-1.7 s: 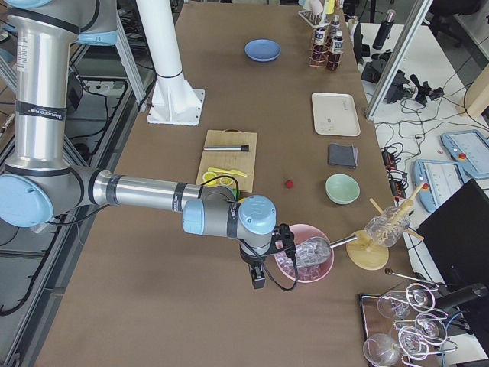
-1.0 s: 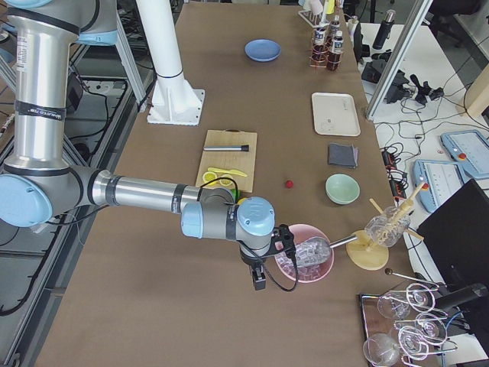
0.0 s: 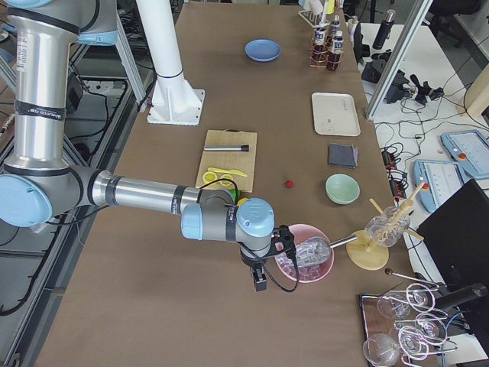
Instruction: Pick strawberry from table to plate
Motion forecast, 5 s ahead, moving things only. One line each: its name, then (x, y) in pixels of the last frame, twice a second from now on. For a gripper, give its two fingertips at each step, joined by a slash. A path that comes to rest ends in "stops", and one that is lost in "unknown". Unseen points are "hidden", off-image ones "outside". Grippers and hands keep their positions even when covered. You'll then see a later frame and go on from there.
left gripper: (261, 291)/(261, 283) (263, 288)/(262, 279) (265, 284)/(264, 276) stops
right gripper: outside outside outside (270, 4)/(274, 2) (280, 9)/(284, 7) (275, 21)/(279, 18) (270, 32)/(274, 29) (266, 42)/(270, 39) (266, 43)/(268, 40) (269, 44)/(271, 41) (274, 45)/(275, 42)

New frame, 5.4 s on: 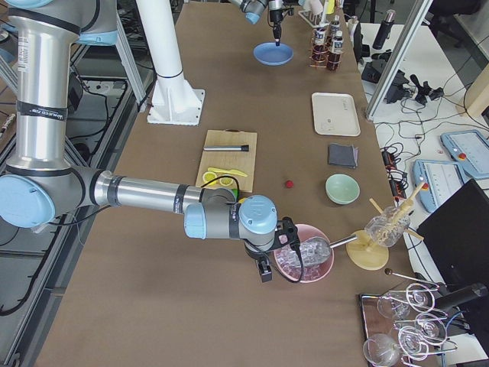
blue plate: (273, 54) (271, 72) (269, 90) (268, 103) (268, 108) stops
left gripper: (267, 281)/(265, 274) (266, 281)/(265, 274) (266, 281)/(265, 274) (268, 279)/(266, 271) (274, 272)/(271, 265) (278, 249)/(276, 242) (281, 219)/(280, 212) (284, 189)/(284, 182) (290, 188)/(290, 180) (290, 190)/(290, 182) (288, 185)/(287, 178)
right gripper: (277, 46)/(278, 43) (276, 63)/(277, 59) (275, 79)/(276, 76) (274, 90)/(275, 87) (273, 94)/(274, 89) (274, 76)/(277, 72) (277, 50)/(281, 46) (279, 24)/(286, 20) (278, 17)/(285, 11) stops

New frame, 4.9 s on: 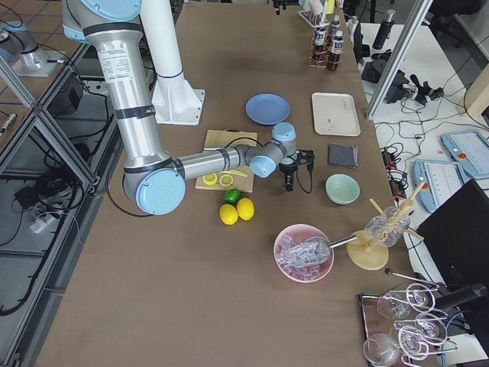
red strawberry: hidden hidden hidden (279, 130) (273, 119) (267, 109) (267, 108) (268, 109) hidden hidden hidden
left gripper: (289, 190)/(289, 183) (287, 171)/(284, 166) (285, 152)/(279, 148) (283, 134)/(274, 131) (276, 122)/(268, 121) (269, 110)/(262, 111) (271, 105)/(263, 112) (275, 106)/(266, 116) (282, 134)/(277, 138) (289, 162)/(287, 159) (287, 213)/(286, 206)
right gripper: (277, 15)/(284, 10) (275, 11)/(281, 7) (272, 8)/(278, 4) (270, 5)/(275, 1) stops

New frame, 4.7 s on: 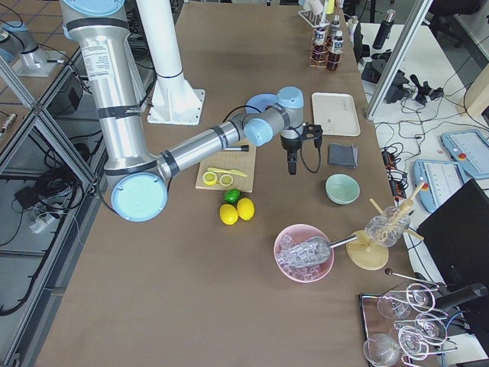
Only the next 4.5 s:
left gripper: (293, 174)/(292, 168) (283, 242)/(281, 235) (276, 266)/(275, 258) (269, 281)/(269, 273) (266, 289)/(266, 280) stops

